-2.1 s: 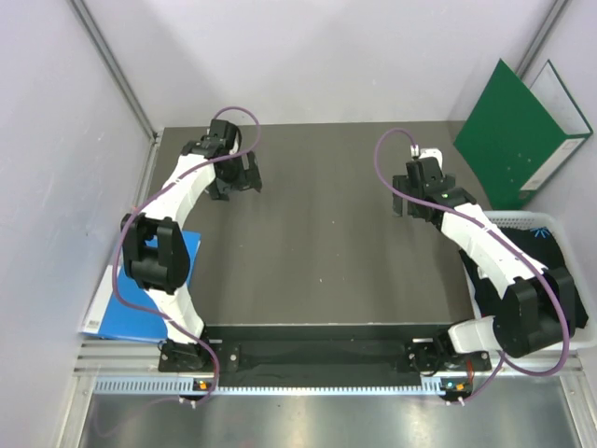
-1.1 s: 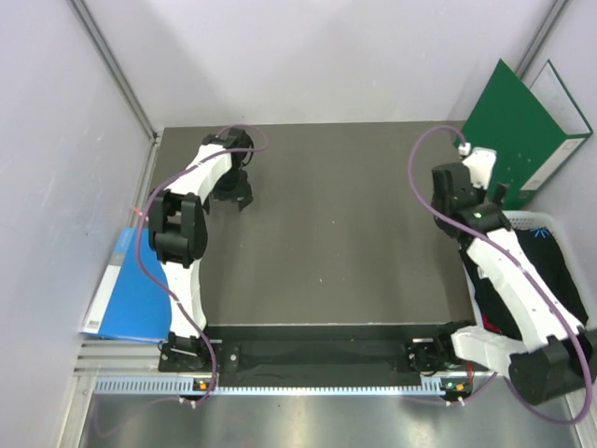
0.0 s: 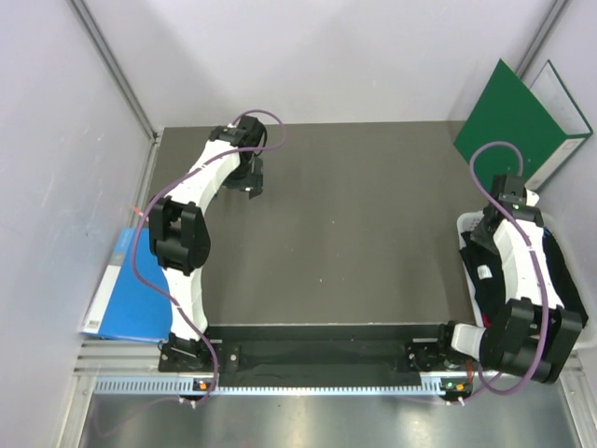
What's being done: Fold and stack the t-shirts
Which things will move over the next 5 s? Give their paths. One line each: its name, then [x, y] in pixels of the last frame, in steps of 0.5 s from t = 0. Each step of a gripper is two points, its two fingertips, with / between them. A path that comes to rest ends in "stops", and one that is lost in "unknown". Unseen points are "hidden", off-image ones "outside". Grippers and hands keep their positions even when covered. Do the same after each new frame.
black t-shirt: [524, 278] [520, 273] [465, 244] [360, 209] [383, 201] [379, 219] [374, 231] [371, 238] [366, 235] [346, 224] [341, 197]
robot's left gripper: [217, 195]/[248, 197] [208, 193]/[240, 194] [214, 191]/[245, 190] [211, 191]/[243, 190] [212, 193]/[243, 192] [213, 185]/[245, 182] [225, 198]/[256, 194] [266, 219]/[295, 219] [280, 218]/[280, 218] [264, 181]/[265, 181] [258, 159]/[259, 159]
robot's right gripper: [483, 245]/[489, 249] [495, 224]/[495, 225] [441, 158]/[442, 158] [330, 138]/[331, 138] [446, 115]/[447, 114] [323, 147]/[324, 147] [299, 172]/[328, 159] [367, 206]/[400, 204] [379, 204]/[412, 204] [390, 223]/[419, 229] [384, 211]/[385, 212]

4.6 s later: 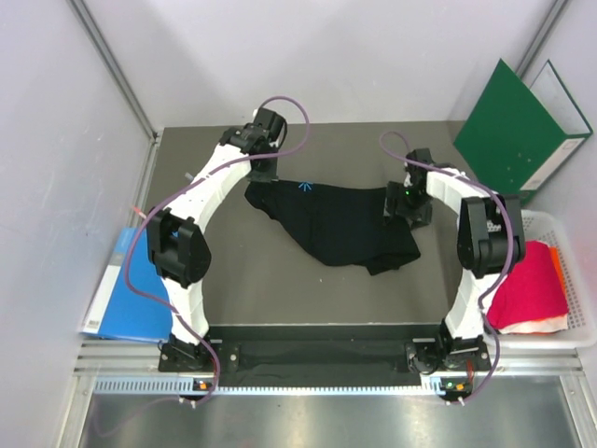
black t-shirt: [341, 222] [341, 190] [339, 205] [338, 231] [340, 218] [341, 201] [330, 238] [331, 249] [331, 249] [325, 245] [303, 206]
robot's left gripper: [263, 182]/[264, 182] [255, 153]/[255, 153] [250, 195]/[251, 195] [249, 222]/[250, 222] [249, 207]/[250, 207] [245, 185]/[245, 185] [241, 256]/[248, 256] [251, 212]/[283, 212] [283, 195]/[312, 196] [300, 192]/[300, 192] [218, 141]/[218, 141]
robot's right gripper: [386, 223]/[410, 228] [387, 194]/[388, 194] [393, 224]/[413, 225] [385, 215]/[414, 221] [387, 207]/[388, 207] [411, 165]/[411, 165] [401, 266]/[426, 273] [388, 232]/[420, 239] [383, 243]/[412, 249] [392, 245]/[393, 246] [394, 182]/[395, 182]

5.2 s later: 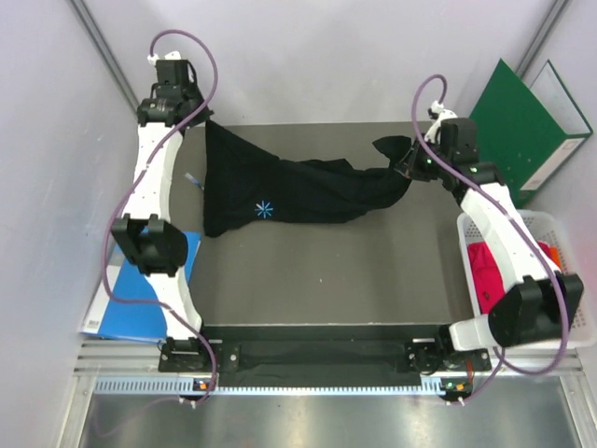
black t-shirt: [291, 184] [310, 217] [308, 221] [308, 221] [308, 221] [303, 228] [293, 244] stops
robot's left gripper: [206, 115]/[206, 115] [223, 244]/[223, 244] [226, 220]/[257, 211] [272, 162]/[300, 165] [271, 181]/[296, 184] [270, 199]/[270, 199] [242, 226]/[264, 226] [262, 187]/[286, 192] [283, 183]/[305, 193] [291, 187]/[309, 196] [292, 196]/[292, 196]
robot's right gripper: [400, 167]/[401, 167] [405, 249]/[406, 250] [391, 231]/[419, 237] [387, 220]/[415, 227] [388, 222]/[416, 229] [389, 220]/[416, 228] [387, 219]/[415, 227] [386, 221]/[413, 229] [386, 224]/[413, 231] stops

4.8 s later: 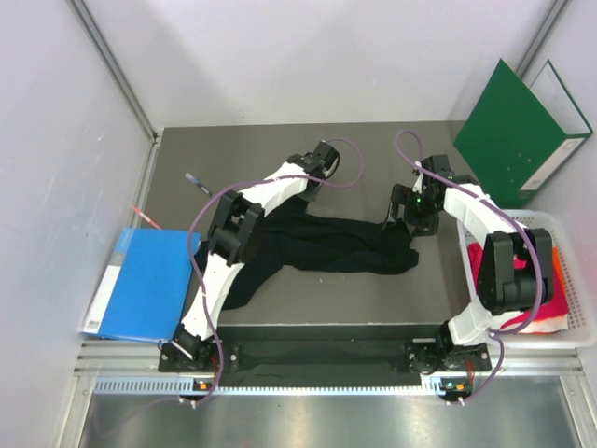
robot's left gripper: [299, 197]/[299, 197] [275, 178]/[275, 178] [242, 168]/[242, 168] [232, 165]/[232, 165] [229, 191]/[229, 191] [229, 197]/[229, 197] [230, 198]/[230, 198] [230, 202]/[230, 202] [230, 206]/[230, 206] stops
robot's right gripper: [385, 226]/[412, 234] [386, 226]/[413, 234] [392, 231]/[401, 234] [398, 190]/[399, 190] [388, 236]/[407, 241] [384, 203]/[404, 208] [350, 216]/[380, 209] [371, 230]/[388, 225] [370, 230]/[386, 225] [365, 220]/[381, 217] [370, 218]/[373, 217]

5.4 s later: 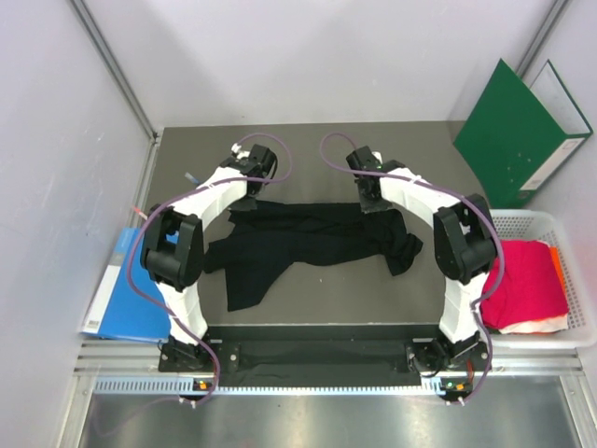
black t-shirt: [300, 243] [300, 243] [311, 229] [320, 207] [315, 181] [315, 173] [307, 199] [308, 243] [319, 247] [326, 227] [327, 233]
robot's left gripper: [232, 211]/[232, 211] [232, 208]/[232, 208] [236, 177]/[236, 177] [215, 116]/[215, 116] [136, 69]/[136, 69] [56, 61]/[56, 61] [49, 50]/[49, 50] [221, 107]/[221, 107] [238, 121]/[238, 121] [230, 112]/[230, 112] [229, 146]/[229, 146]
robot's right gripper: [375, 212]/[378, 211] [386, 213]/[387, 213] [391, 175]/[392, 175] [426, 120]/[427, 120] [490, 92]/[491, 92] [575, 73]/[576, 74] [545, 95]/[546, 95] [435, 163]/[436, 163] [434, 155]/[435, 155] [435, 132]/[436, 132] [431, 148]/[432, 148]

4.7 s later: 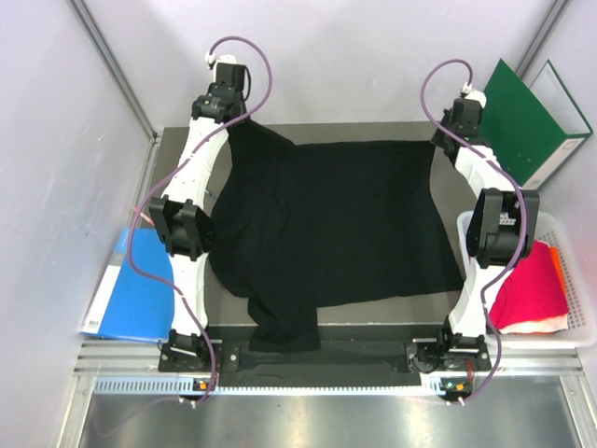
black t-shirt: [326, 227] [327, 237] [327, 246] [328, 249] stops
robot's left gripper: [232, 117]/[232, 117] [226, 155]/[226, 155] [225, 182]/[225, 182] [224, 211]/[224, 211] [226, 236]/[226, 236] [212, 258]/[244, 255] [218, 220]/[249, 215] [214, 209]/[242, 203] [226, 205]/[246, 200] [236, 196]/[236, 196] [225, 181]/[240, 177]
robot's right gripper: [438, 136]/[439, 136] [428, 154]/[428, 154] [423, 184]/[423, 184] [424, 191]/[424, 191] [422, 193]/[423, 193] [422, 199]/[422, 199] [415, 202]/[431, 208] [414, 194]/[434, 203] [412, 184]/[420, 187] [415, 186]/[415, 186] [417, 178]/[417, 178]

